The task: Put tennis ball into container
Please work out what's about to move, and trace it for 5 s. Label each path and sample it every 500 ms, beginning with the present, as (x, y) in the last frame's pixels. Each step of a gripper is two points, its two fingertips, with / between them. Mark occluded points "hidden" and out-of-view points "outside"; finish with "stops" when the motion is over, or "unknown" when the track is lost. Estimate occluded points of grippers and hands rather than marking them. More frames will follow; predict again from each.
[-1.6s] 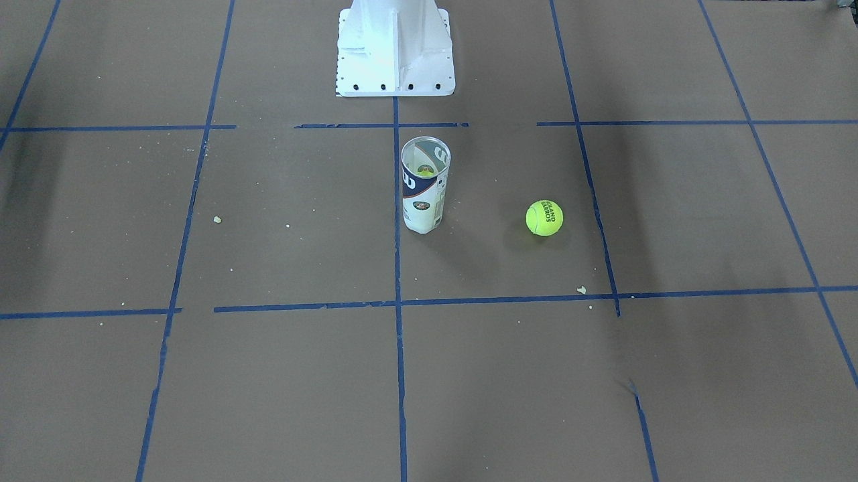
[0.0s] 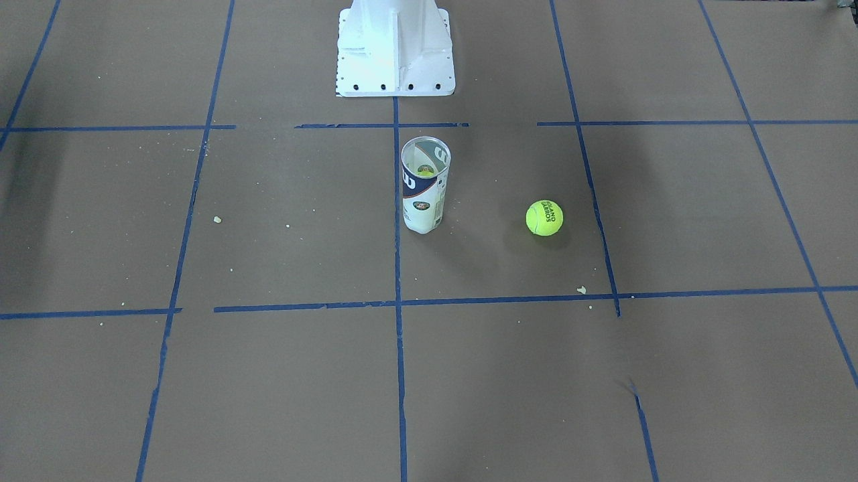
yellow-green tennis ball: (544, 218) (544, 218) (544, 218) (544, 218) (544, 218) (544, 218) (544, 218) (544, 218) (544, 218) (542, 216) (575, 166)
robot's left gripper: outside outside/(807, 199) (775, 203)/(725, 214) (678, 202)/(631, 215) (611, 206)/(565, 217) (587, 214)/(543, 223) (576, 214)/(533, 221) (574, 218)/(531, 225) (570, 218)/(528, 224) (557, 216)/(526, 220) (591, 168)/(558, 174)

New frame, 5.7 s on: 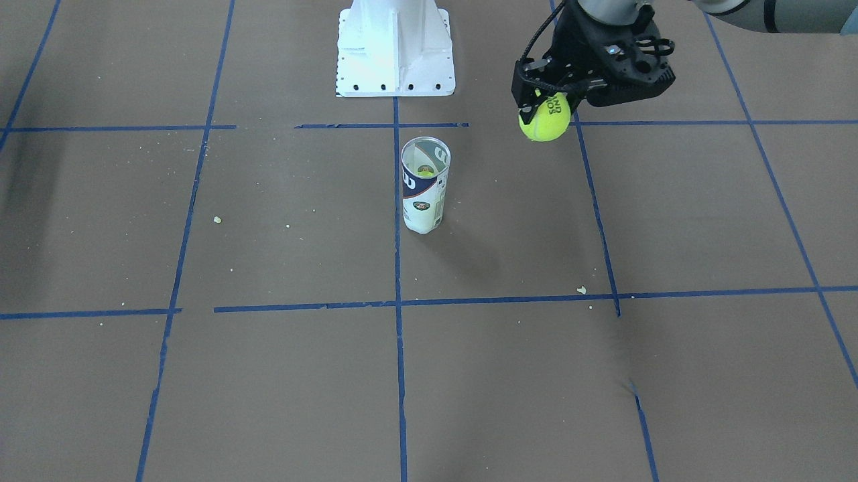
yellow-green tennis ball: (544, 116) (484, 128) (439, 141) (433, 154) (426, 167) stops
robot's left gripper: (561, 115)/(524, 122) (485, 136)/(449, 143) (452, 137)/(416, 142) (447, 144)/(411, 148) (459, 133)/(405, 141) (487, 125)/(433, 132) (607, 168)/(554, 175) (768, 208)/(712, 206) outside/(811, 193) outside outside

